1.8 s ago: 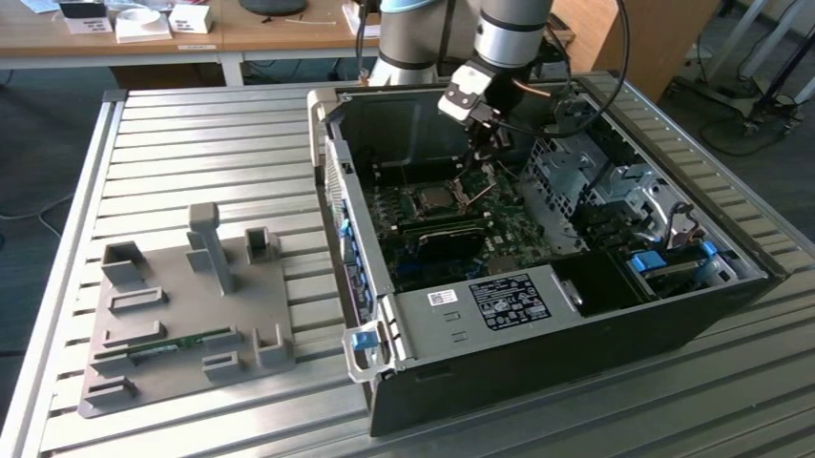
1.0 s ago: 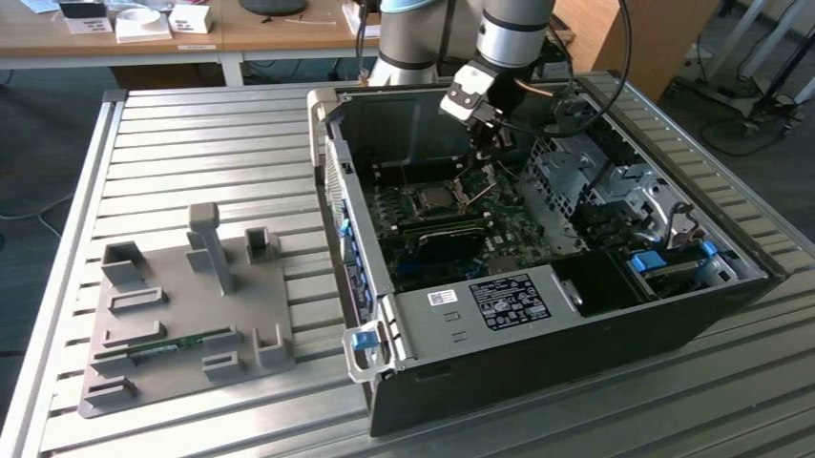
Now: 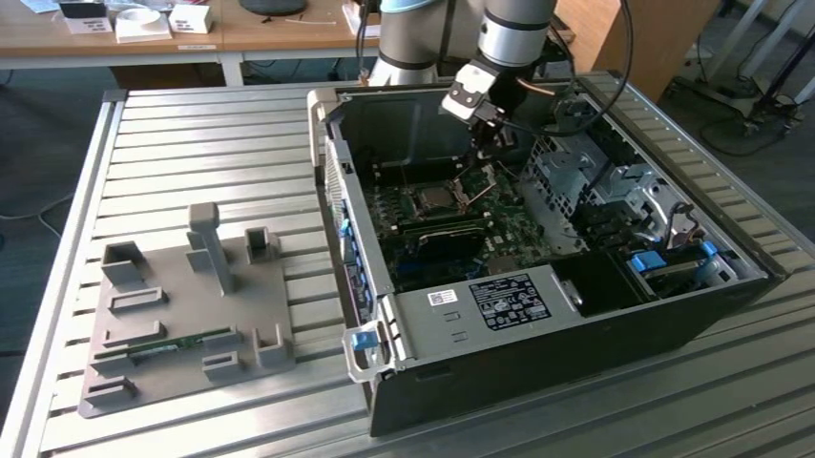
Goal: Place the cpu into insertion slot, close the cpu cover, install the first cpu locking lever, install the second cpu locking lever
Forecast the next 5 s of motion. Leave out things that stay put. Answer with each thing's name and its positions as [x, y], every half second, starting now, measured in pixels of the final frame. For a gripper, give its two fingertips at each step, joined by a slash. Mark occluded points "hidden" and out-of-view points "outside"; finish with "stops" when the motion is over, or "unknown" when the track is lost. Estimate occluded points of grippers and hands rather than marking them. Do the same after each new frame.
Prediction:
gripper: [481, 165]/[481, 165] [485, 165]/[485, 165] [491, 164]/[490, 164] [495, 163]/[495, 163] [500, 163]/[500, 162] [504, 162]/[504, 162] [506, 162]/[506, 161] [506, 162]/[506, 162] [505, 165]/[505, 165] stops

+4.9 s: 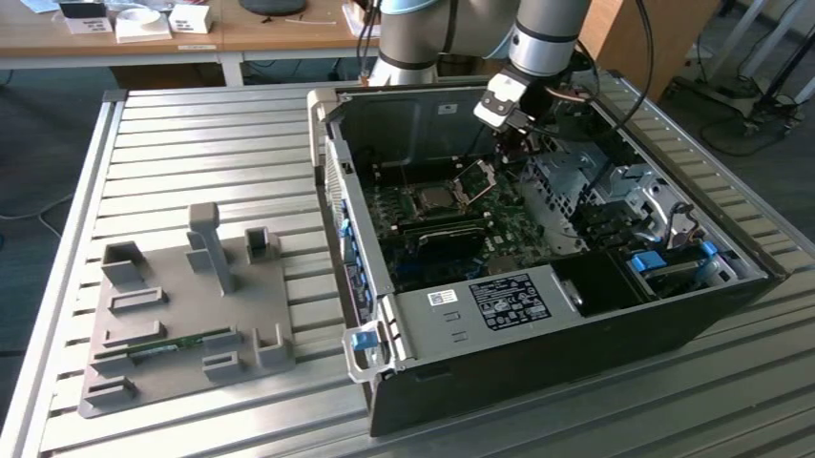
metal cpu socket cover: [475, 183] [475, 183] [474, 183] [472, 182] [470, 182] [468, 181] [463, 183] [452, 188] [442, 194] [436, 197] [436, 197]
gripper: [504, 168]/[504, 168] [504, 169]/[504, 169] [504, 169]/[503, 169] [501, 170]/[501, 169] [496, 171]/[496, 170] [490, 172]/[489, 172] [482, 173]/[482, 173] [473, 175]/[473, 175] stops

